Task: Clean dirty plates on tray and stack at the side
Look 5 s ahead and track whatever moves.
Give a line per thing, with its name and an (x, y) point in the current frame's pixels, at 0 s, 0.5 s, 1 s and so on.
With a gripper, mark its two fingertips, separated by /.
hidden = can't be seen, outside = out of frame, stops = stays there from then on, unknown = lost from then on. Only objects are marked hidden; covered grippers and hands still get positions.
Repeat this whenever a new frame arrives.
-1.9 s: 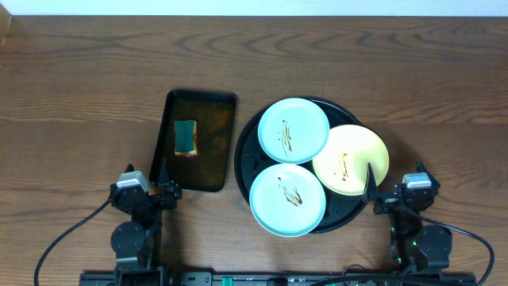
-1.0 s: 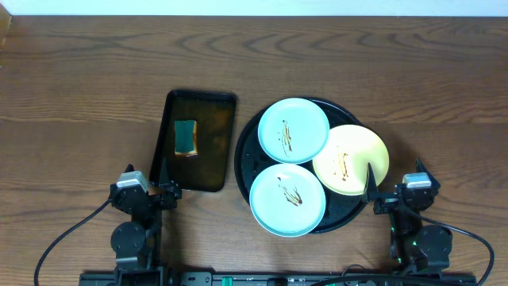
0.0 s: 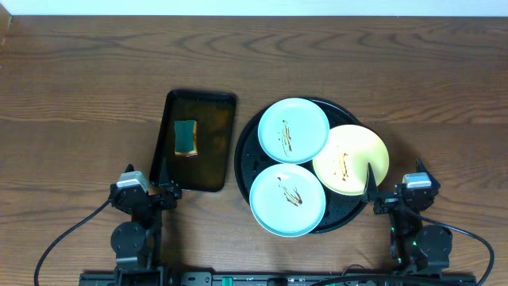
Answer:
robot's left gripper: (133, 168)/(164, 161) (133, 168)/(164, 161) (133, 168)/(164, 161) (133, 168)/(164, 161) (133, 168)/(164, 161) (130, 165)/(161, 158) (132, 166)/(162, 158) (144, 165)/(172, 156) (151, 175)/(179, 166) (145, 172)/(181, 160) (137, 164)/(174, 150)

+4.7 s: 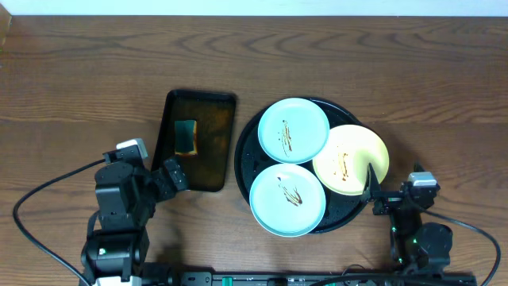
robot's left gripper: (139, 171)/(176, 158) (136, 159)/(173, 144) (134, 159)/(173, 143) (157, 132)/(193, 126) (170, 141)/(198, 137) (180, 139)/(191, 137) (184, 139)/(187, 138) (185, 140)/(187, 139) (187, 134)/(188, 134) (190, 140)/(191, 139) (185, 145)/(197, 142)
robot's right gripper: (370, 165)/(413, 164) (369, 159)/(411, 161) (356, 132)/(394, 132) (349, 129)/(382, 128) stops

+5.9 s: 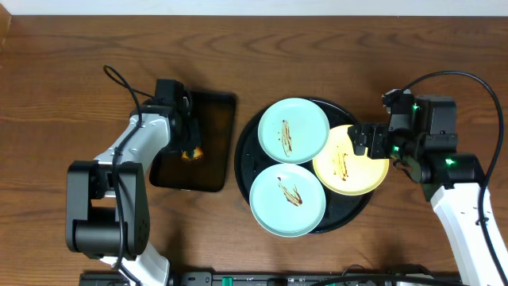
green and orange sponge: (191, 142) (190, 134) (189, 121) (189, 121) (191, 117) (192, 114) (192, 112) (191, 118) (235, 132) (279, 145) (298, 155)
light blue plate with thin streaks: (294, 130) (294, 130) (294, 130) (293, 133) (293, 139) (292, 144) stops
light blue plate with dark smear: (287, 200) (287, 200) (287, 200) (288, 202) (291, 208) (294, 212) (293, 212) (291, 212) (291, 212) (291, 211) (297, 211)
robot's left gripper: (189, 144)/(190, 144) (187, 134)/(189, 133) (185, 122)/(187, 122) (185, 125)/(187, 124) (188, 121)/(190, 121) (188, 115)/(190, 115) (188, 114)/(190, 113) (187, 119)/(189, 118) (235, 106)/(236, 106) (293, 138)/(295, 138) (286, 154)/(288, 154)
robot's right gripper: (350, 130)/(383, 130) (345, 127)/(376, 121) (335, 107)/(356, 103) (322, 137)/(334, 137) (326, 140)/(326, 140) stops

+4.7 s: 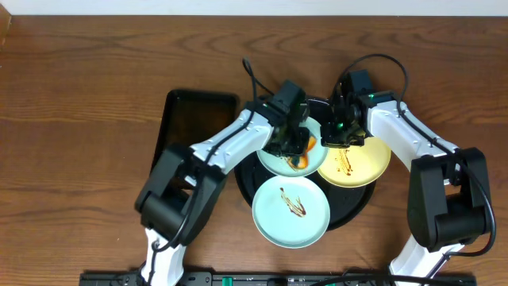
green and orange sponge: (300, 152) (298, 155) (300, 155) (285, 141) (272, 122) (254, 113) (226, 108) (210, 109) (194, 110) (186, 110) (186, 110)
light blue plate with thin streaks: (292, 145) (292, 147) (292, 148) (291, 144) (292, 138) (292, 140) (290, 144) (288, 144) (287, 144) (286, 140) (288, 130)
light blue plate with dark smear: (291, 211) (300, 212) (306, 215) stops
yellow plate: (353, 154) (353, 155) (356, 156) (357, 157) (359, 159) (362, 160) (363, 159) (362, 156) (361, 154) stops
robot's left gripper: (300, 152)/(302, 152) (269, 140)/(272, 140) (291, 143)/(293, 143) (281, 148)/(282, 148) (265, 119)/(268, 119) (264, 112)/(266, 112) (202, 108)/(203, 107) (180, 111)/(182, 110) stops
robot's right gripper: (326, 142)/(326, 142) (326, 144)/(326, 144) (326, 145)/(326, 145) (326, 145)/(326, 145) (325, 145)/(325, 145) (324, 146)/(331, 147) (321, 134)/(331, 135) (317, 131)/(326, 131) (309, 122)/(321, 119) (305, 131)/(305, 131) (322, 110)/(322, 110)

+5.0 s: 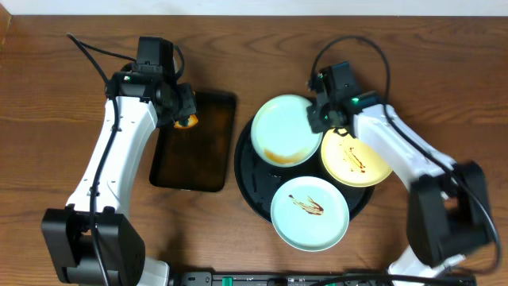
light blue plate with thin streaks: (287, 131) (306, 119) (298, 108) (297, 100) (308, 101) (340, 111) (383, 123) (425, 136) (433, 138) stops
yellow plate: (359, 153) (360, 151) (360, 151) (360, 151) (360, 151) (360, 151) (360, 151) (360, 151) (360, 151) (349, 146) (333, 141)
robot's right gripper: (320, 113)/(320, 113) (331, 98)/(331, 98) (316, 91)/(316, 91) (320, 82)/(320, 82) (326, 90)/(326, 90) (404, 83)/(404, 83) (487, 128)/(487, 128) (474, 143)/(481, 149) (409, 129)/(428, 140) (383, 151)/(387, 152) (363, 145)/(363, 145)

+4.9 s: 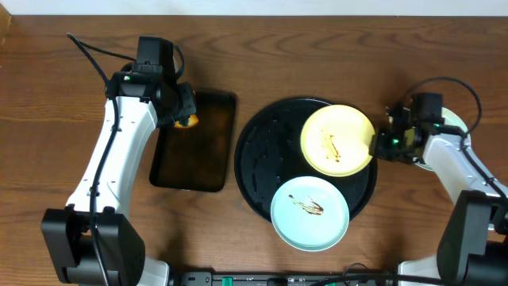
green and orange sponge: (186, 110) (219, 107) (285, 137) (321, 161) (306, 147) (307, 142) (308, 135) (303, 135) (302, 141) (306, 148) (310, 154)
yellow plate: (338, 141) (312, 141) (308, 142) (308, 143) (307, 136) (307, 136) (307, 136) (307, 138) stops
robot's left gripper: (181, 111)/(183, 110) (217, 108)/(219, 108) (285, 138)/(286, 138) (322, 160)/(323, 161) (302, 145)/(303, 145) (300, 136)/(301, 136) (304, 131)/(305, 131) (303, 135)/(304, 135) (285, 139)/(286, 139) (307, 150)/(308, 150) (302, 149)/(304, 150)
robot's right gripper: (370, 147)/(370, 147) (345, 148)/(345, 148) (342, 149)/(342, 149) (342, 149)/(342, 149) (343, 153)/(343, 153) (338, 148)/(345, 150) (338, 146)/(341, 148) (338, 150)/(338, 150) stops

